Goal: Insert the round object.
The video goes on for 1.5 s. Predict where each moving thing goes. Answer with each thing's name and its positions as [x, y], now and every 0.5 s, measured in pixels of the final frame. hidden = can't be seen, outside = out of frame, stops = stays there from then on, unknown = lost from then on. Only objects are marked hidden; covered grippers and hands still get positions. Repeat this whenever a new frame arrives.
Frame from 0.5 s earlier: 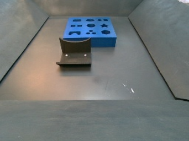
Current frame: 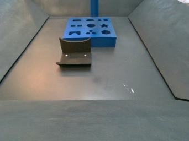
blue cylindrical peg: [95, 2] [92, 9] [90, 12] [90, 16]

